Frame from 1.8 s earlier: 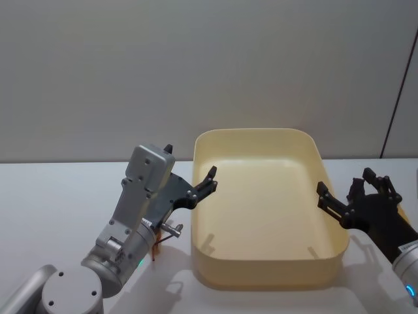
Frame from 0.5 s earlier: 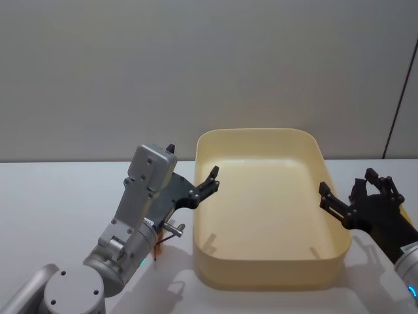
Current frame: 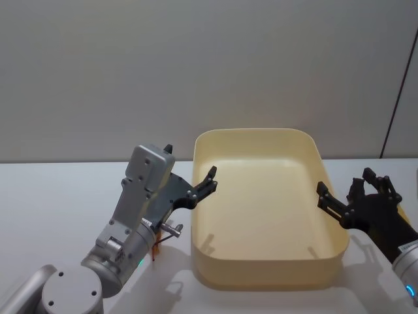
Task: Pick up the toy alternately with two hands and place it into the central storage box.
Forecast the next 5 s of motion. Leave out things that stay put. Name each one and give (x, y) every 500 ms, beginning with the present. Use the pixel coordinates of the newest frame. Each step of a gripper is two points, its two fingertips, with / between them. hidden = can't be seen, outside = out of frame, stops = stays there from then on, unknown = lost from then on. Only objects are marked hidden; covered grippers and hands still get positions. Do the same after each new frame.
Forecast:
tan toy cow: (397, 221) (397, 221) (397, 221) (397, 221) (397, 221) (397, 221) (397, 221) (396, 218) (410, 203) (409, 174) (371, 157)
robot's right gripper: (321, 184)/(364, 170) (321, 184)/(364, 170) (323, 185)/(367, 171) (358, 188)/(404, 178) (398, 209)/outside (387, 220)/outside (380, 222)/(414, 217) (386, 222)/(401, 220) (401, 208)/(416, 207) (411, 177)/outside (364, 161)/(379, 158)

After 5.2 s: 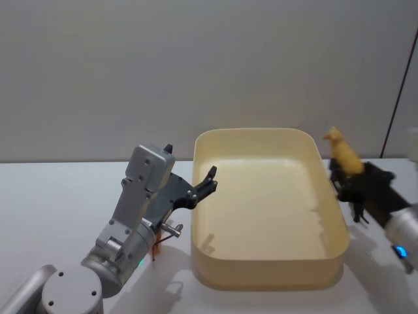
tan toy cow: (346, 154) (270, 200) (265, 197) (260, 195) (254, 193) stops
black toy panther: (357, 198) (357, 198) (357, 198) (357, 198) (357, 198) (356, 198) (355, 198) (354, 198) (367, 197) (379, 196) (349, 177)
robot's right gripper: (334, 160)/(348, 156) (285, 159)/(312, 152) (307, 156)/(347, 147) (364, 172)/(407, 167) (374, 197)/(417, 191) (358, 198)/(399, 192) (338, 196)/(377, 189) (335, 194)/(360, 189) (351, 194)/(363, 192) (370, 193)/(383, 191) (342, 177)/(355, 173)

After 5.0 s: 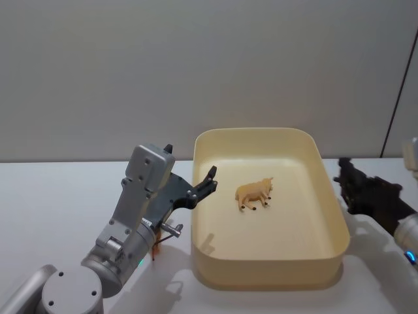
black toy panther: (349, 177) (297, 164) (278, 197) (264, 223) stops
robot's left gripper: (168, 149)/(210, 169) (168, 149)/(210, 169) (168, 149)/(210, 169) (168, 149)/(210, 169) (159, 165)/(202, 184) (138, 192)/(182, 204) (131, 204)/(174, 213) (128, 213)/(169, 219) (130, 215)/(171, 221) (137, 216)/(166, 220) (145, 218)/(156, 220)
robot's right gripper: (342, 177)/(355, 173) (290, 153)/(304, 148) (262, 147)/(291, 135) (291, 145)/(328, 132) (311, 145)/(350, 133) (318, 145)/(357, 133) stops

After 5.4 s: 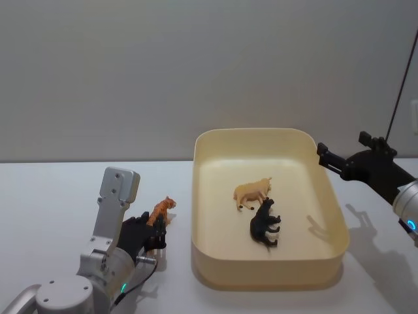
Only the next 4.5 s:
tan toy cow: (252, 192) (252, 192) (252, 192) (252, 192) (252, 192) (252, 192) (252, 186) (252, 184) stops
orange toy tiger: (158, 222) (153, 178) (148, 135) (170, 94) (206, 92) (231, 118) (240, 198) (244, 222) (246, 232) (248, 241)
robot's left gripper: (146, 218)/(156, 219) (139, 192)/(149, 194) (133, 133)/(144, 134) (158, 92)/(169, 94) (193, 88)/(203, 92) (219, 113)/(228, 117) (231, 113)/(244, 120) (228, 107)/(257, 124) (227, 106)/(260, 126) (227, 106)/(261, 126)

